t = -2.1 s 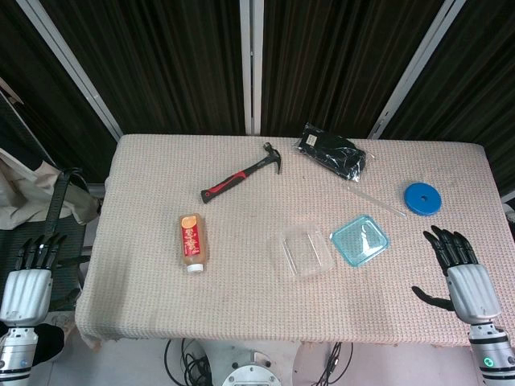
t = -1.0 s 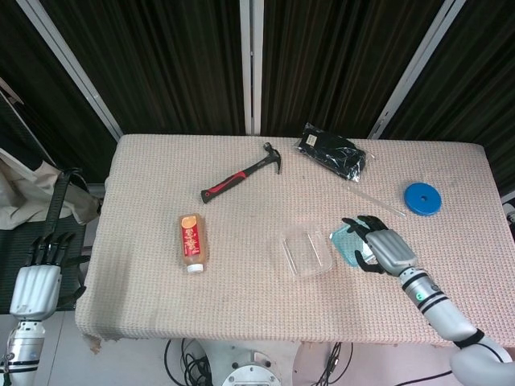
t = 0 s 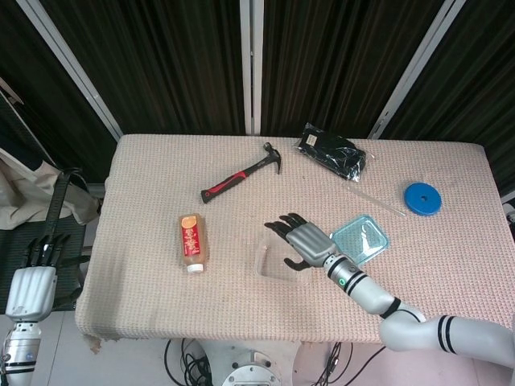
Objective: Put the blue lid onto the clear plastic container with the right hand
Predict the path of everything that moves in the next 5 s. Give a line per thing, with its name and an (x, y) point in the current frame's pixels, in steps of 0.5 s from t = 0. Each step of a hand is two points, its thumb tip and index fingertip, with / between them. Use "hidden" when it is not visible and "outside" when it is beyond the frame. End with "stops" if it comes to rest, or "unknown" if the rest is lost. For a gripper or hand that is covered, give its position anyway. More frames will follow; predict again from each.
blue translucent lid: (359, 240) (359, 240) (359, 240) (359, 240) (359, 240) (354, 238) (353, 234) (355, 231) (358, 224) (324, 243) (294, 250)
clear plastic container: (282, 260) (285, 258) (287, 249) stops
right robot hand: (285, 260)/(265, 224) (286, 295)/(258, 249) (299, 268)/(279, 220) (352, 268)/(331, 219) (370, 265)/(347, 220) (354, 260)/(332, 217) (348, 256)/(329, 212) (353, 253)/(339, 207) (355, 247)/(343, 199) (327, 266)/(306, 216) (299, 274)/(272, 225)

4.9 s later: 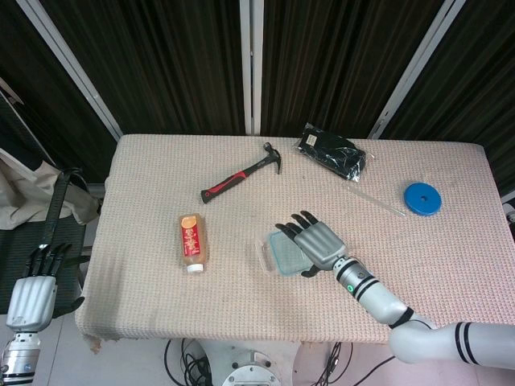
blue translucent lid: (297, 250) (283, 251) stops
right robot hand: (302, 273)/(275, 225) (287, 274)/(262, 227) (288, 273)/(264, 226) (286, 273)/(261, 227) (285, 274)/(260, 227) (286, 278)/(258, 232) (284, 286)/(254, 242) (285, 289)/(255, 244) (294, 306)/(262, 262) (292, 306)/(260, 264) (307, 289)/(281, 243)

